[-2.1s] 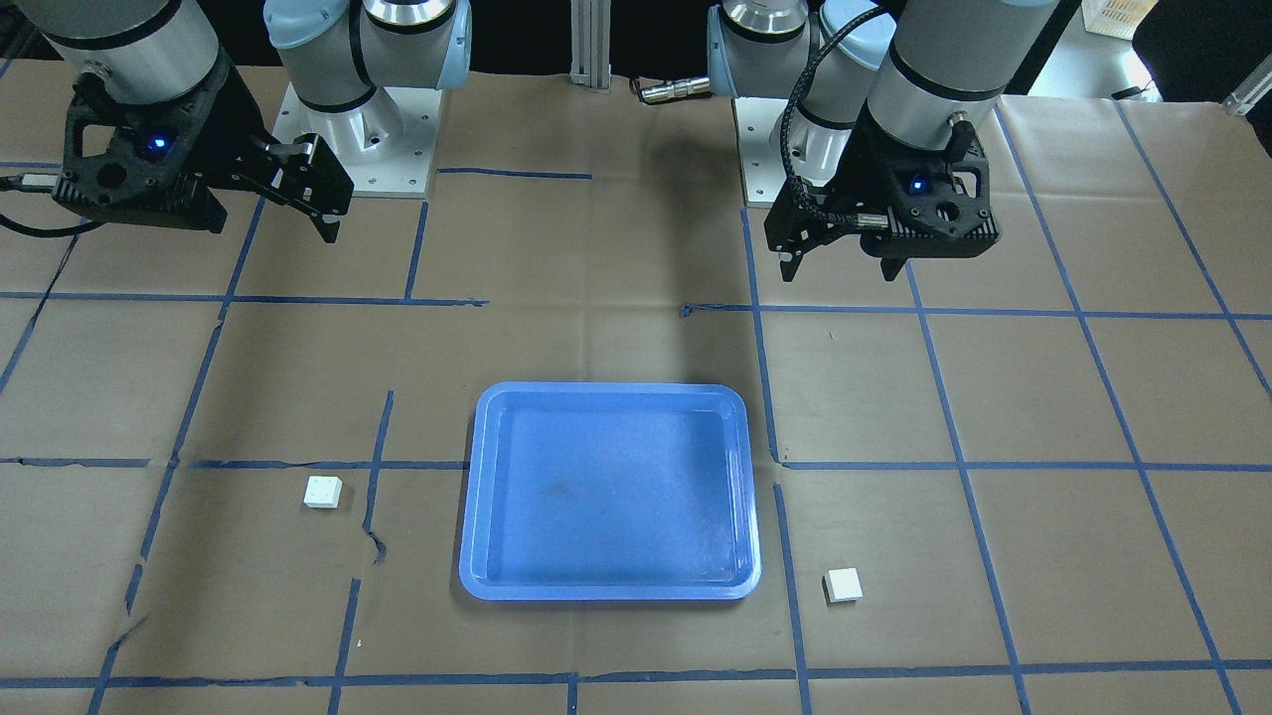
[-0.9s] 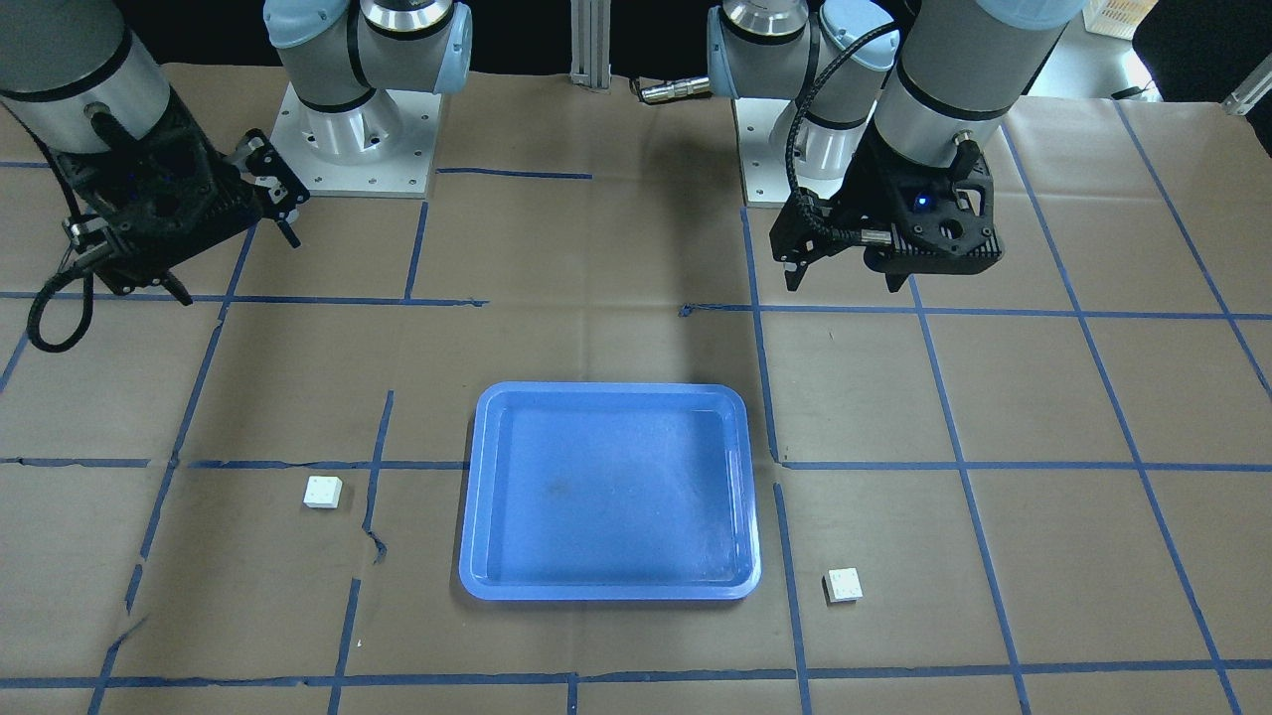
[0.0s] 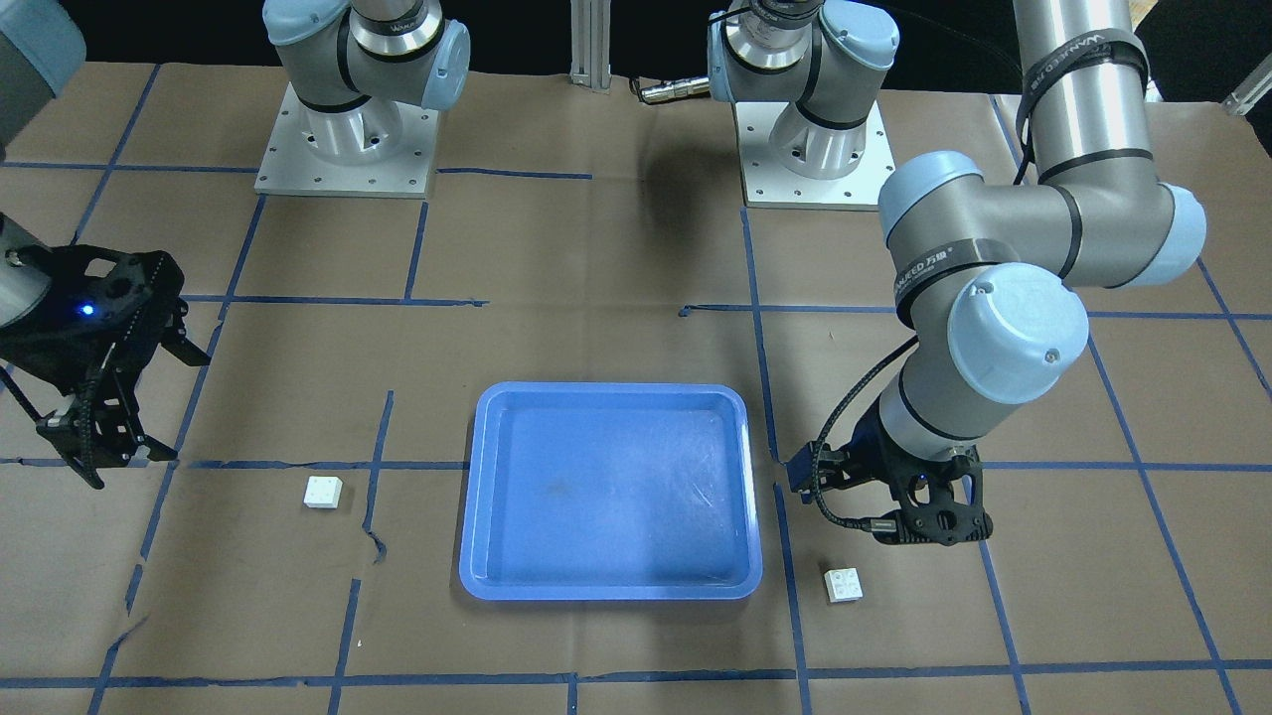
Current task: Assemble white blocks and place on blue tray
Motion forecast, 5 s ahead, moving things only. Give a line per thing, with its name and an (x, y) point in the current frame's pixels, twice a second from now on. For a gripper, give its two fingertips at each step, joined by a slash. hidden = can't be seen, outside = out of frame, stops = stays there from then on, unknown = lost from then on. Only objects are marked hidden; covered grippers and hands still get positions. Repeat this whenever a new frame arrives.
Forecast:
white block: (322, 491) (322, 491) (322, 491) (322, 491) (313, 495) (302, 501) (292, 475) (289, 425) (296, 414) (303, 402) (306, 401)
white block: (843, 584) (843, 584) (843, 584) (843, 584) (811, 551) (773, 513) (720, 484) (664, 471) (649, 467) (633, 463) (632, 463)
robot's left gripper: (886, 490)/(805, 492) (871, 563)/(797, 567) (870, 584)/(801, 589) (853, 586)/(814, 588) (879, 587)/(849, 583) (813, 532)/(788, 514) (714, 495)/(705, 469) (659, 487)/(658, 461) (651, 484)/(649, 459) (633, 476)/(630, 450) (635, 483)/(629, 427)
robot's right gripper: (204, 363)/(168, 449) (269, 424)/(240, 501) (313, 450)/(289, 521) (326, 458)/(304, 526) (327, 469)/(310, 522) (319, 489)/(310, 516) (292, 475)/(281, 504) (295, 398)/(286, 427) (303, 386)/(294, 415) stops

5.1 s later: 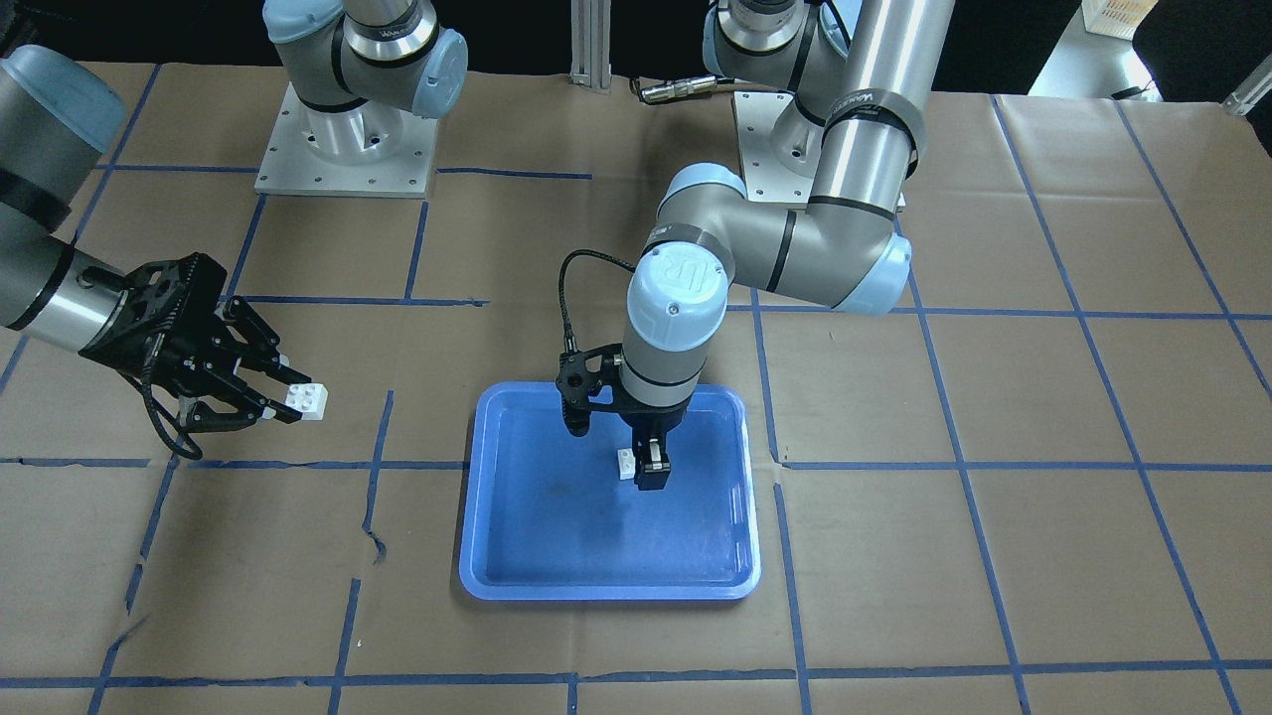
white block: (306, 401) (373, 415) (443, 433) (520, 463) (586, 488) (596, 481) (603, 475) (605, 472) (607, 469) stops
robot's left gripper: (640, 478)/(633, 421) (703, 409)/(685, 343) (773, 306)/(734, 236) (804, 250)/(734, 196) (829, 219)/(736, 200) (837, 212)/(741, 207) (837, 213)/(742, 209) (840, 207)/(744, 203) (842, 204)/(745, 200) stops
robot's right gripper: (309, 389)/(302, 417) (350, 390)/(344, 419) (452, 424)/(448, 453) (552, 473)/(548, 501) (589, 476)/(586, 502) (604, 471)/(602, 497) (603, 465)/(601, 490) (604, 462)/(602, 487) (606, 459)/(604, 484) stops

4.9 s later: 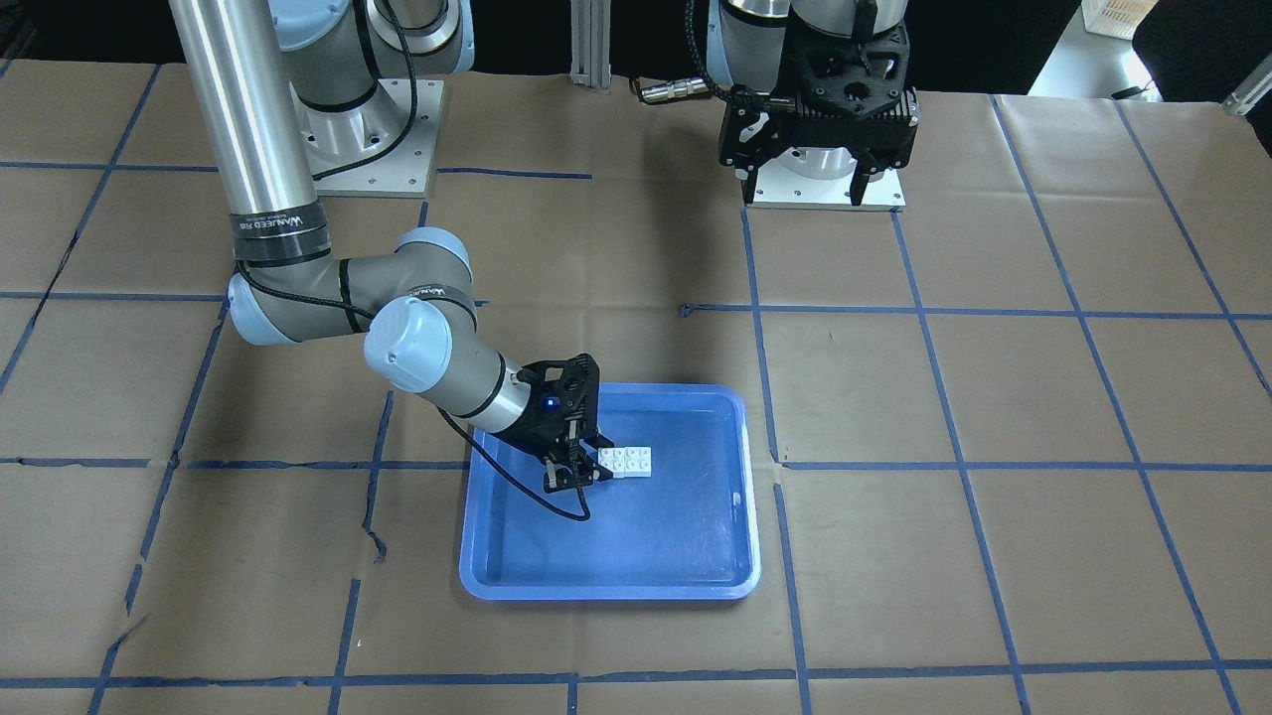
robot's left gripper: (849, 200)/(752, 198) (852, 200)/(755, 198) (861, 198)/(765, 198) (860, 190)/(764, 190) (865, 183)/(770, 184) (862, 173)/(767, 174) (854, 163)/(760, 163) (850, 160)/(756, 158) (850, 148)/(756, 146) stops
robot's right gripper: (611, 452)/(610, 477) (612, 451)/(611, 475) (613, 451)/(611, 476) (613, 452)/(612, 477) (614, 451)/(612, 477) (614, 444)/(611, 483) (603, 434)/(587, 502) (559, 411)/(512, 474) (492, 381)/(421, 423) (401, 315)/(312, 328) (371, 252)/(274, 241)

